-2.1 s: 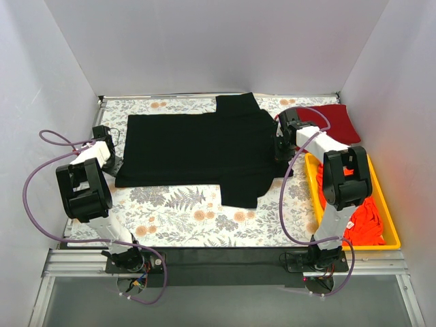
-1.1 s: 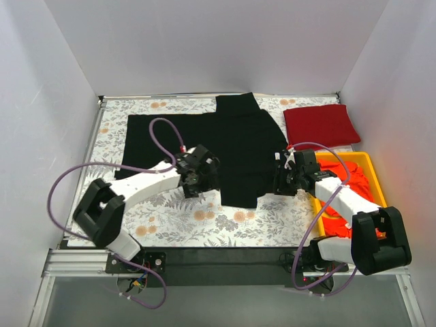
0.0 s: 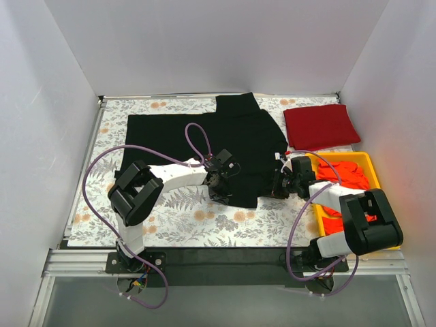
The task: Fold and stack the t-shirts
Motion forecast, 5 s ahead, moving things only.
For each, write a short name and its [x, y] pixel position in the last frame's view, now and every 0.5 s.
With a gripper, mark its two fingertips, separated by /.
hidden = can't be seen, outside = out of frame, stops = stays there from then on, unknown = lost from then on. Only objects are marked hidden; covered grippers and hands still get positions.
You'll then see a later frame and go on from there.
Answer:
robot's left gripper: [226, 204]/[228, 203] [229, 187]/[231, 187] [225, 158]/[227, 157] [220, 153]/[222, 152] [217, 148]/[219, 147] [214, 145]/[216, 144] [211, 142]/[213, 140] [200, 144]/[217, 137] [166, 157]/[184, 147] [119, 181]/[131, 164] [118, 182]/[128, 166]
robot's right gripper: [260, 193]/[262, 194] [265, 184]/[265, 184] [262, 157]/[263, 157] [259, 149]/[260, 149] [256, 143]/[257, 143] [254, 138]/[255, 138] [250, 136]/[256, 136] [247, 148]/[253, 150] [245, 147]/[250, 149] [251, 151]/[257, 152] [252, 166]/[261, 167]

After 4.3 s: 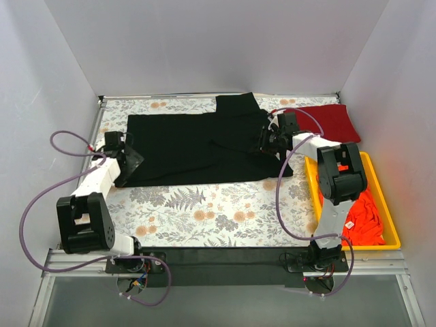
robot's left gripper: [126, 181]/[139, 165] [118, 185]/[129, 168] [118, 179]/[128, 164] [117, 168]/[125, 153] [117, 162]/[127, 146] [121, 179]/[132, 164] [121, 180]/[131, 166] [117, 182]/[130, 166] [161, 157]/[182, 146] [162, 169]/[182, 159] [161, 177]/[181, 166]
robot's right gripper: [249, 151]/[254, 153] [251, 162]/[259, 163] [252, 166]/[261, 166] [252, 168]/[261, 168] [254, 166]/[263, 165] [276, 167]/[285, 169] [286, 174]/[291, 176] [287, 172]/[293, 174] [255, 149]/[264, 150] [244, 151]/[250, 153] [243, 150]/[249, 152]

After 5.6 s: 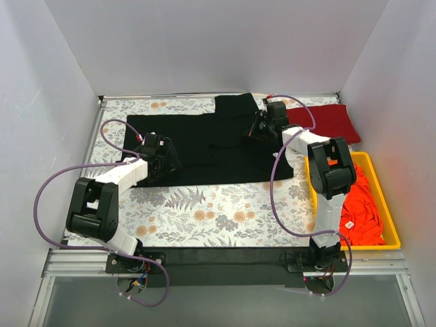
black t-shirt: [206, 145] [206, 145] [206, 145] [206, 145] [206, 145] [206, 145] [206, 145] [206, 145] [206, 145] [206, 154] [209, 163]
robot's left gripper: [161, 177]/[181, 167] [161, 179]/[181, 168] [161, 181]/[181, 171] [161, 182]/[181, 171] [184, 145]/[207, 146] [209, 137]/[228, 147] [204, 125]/[224, 134] [171, 129]/[193, 126] [129, 168]/[149, 156] [122, 185]/[138, 170] [115, 194]/[129, 173]
robot's right gripper: [243, 134]/[244, 134] [240, 128]/[241, 128] [237, 123]/[238, 124] [239, 115]/[242, 117] [248, 121]/[258, 124] [264, 141]/[283, 144] [266, 156]/[285, 158] [263, 159]/[277, 161] [261, 163]/[272, 165] [262, 173]/[274, 175] [273, 194]/[287, 196]

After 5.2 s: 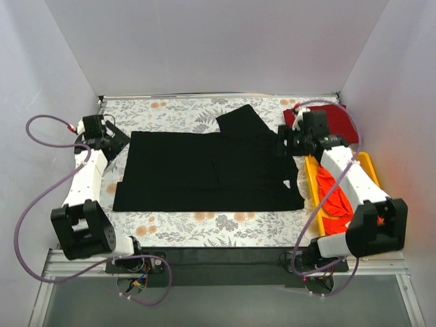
robot's left gripper: [110, 162]/[126, 143] [124, 141]/[141, 131] [130, 139]/[147, 133] [133, 137]/[150, 131] [127, 134]/[140, 127] [129, 133]/[140, 128] [132, 134]/[142, 130] [135, 132]/[138, 131] [134, 133]/[137, 132] [130, 131]/[132, 131] [126, 138]/[128, 137]
robot's right gripper: [274, 151]/[289, 151] [274, 137]/[284, 136] [272, 131]/[279, 130] [273, 135]/[274, 134] [274, 135]/[274, 134] [274, 135]/[274, 135] [274, 135]/[275, 135] [275, 135]/[275, 135] [275, 133]/[275, 133] [276, 125]/[277, 125] [280, 132]/[281, 132]

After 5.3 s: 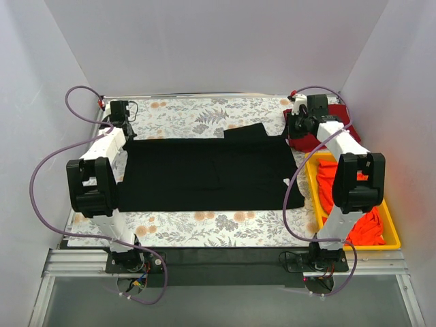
black t-shirt: [211, 172] [212, 178] [213, 181] stops
robot's left gripper: [123, 141]/[125, 139] [123, 160]/[125, 159] [125, 168]/[127, 166] [126, 173]/[129, 171] [125, 163]/[143, 149] [192, 140]/[210, 135] [216, 142]/[227, 140] [226, 144]/[234, 144] [229, 146]/[231, 145] [228, 150]/[230, 150] [232, 161]/[234, 161]
robot's right gripper: [282, 136]/[283, 136] [285, 151]/[286, 151] [285, 165]/[286, 165] [285, 167]/[286, 167] [278, 154]/[289, 155] [265, 144]/[274, 144] [264, 143]/[271, 143] [262, 138]/[269, 138] [259, 138]/[260, 138] [263, 136]/[263, 136] [264, 154]/[264, 154]

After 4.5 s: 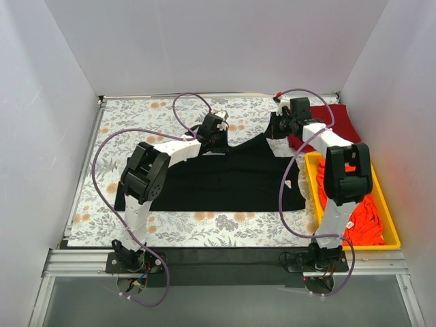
robot's left gripper: [228, 150]/[231, 150] [232, 163]/[234, 163] [230, 189]/[232, 189] [227, 198]/[229, 198] [216, 191]/[233, 195] [162, 158]/[178, 151] [140, 168]/[152, 158] [127, 166]/[141, 152] [127, 183]/[137, 171] [123, 185]/[132, 175] [127, 182]/[129, 180]
robot's right gripper: [263, 136]/[264, 136] [264, 155]/[264, 155] [265, 180]/[265, 179] [266, 198]/[266, 198] [263, 203]/[269, 203] [273, 167]/[282, 167] [282, 166]/[290, 168] [282, 162]/[290, 163] [274, 160]/[282, 161] [273, 167]/[281, 168] [275, 166]/[283, 167]

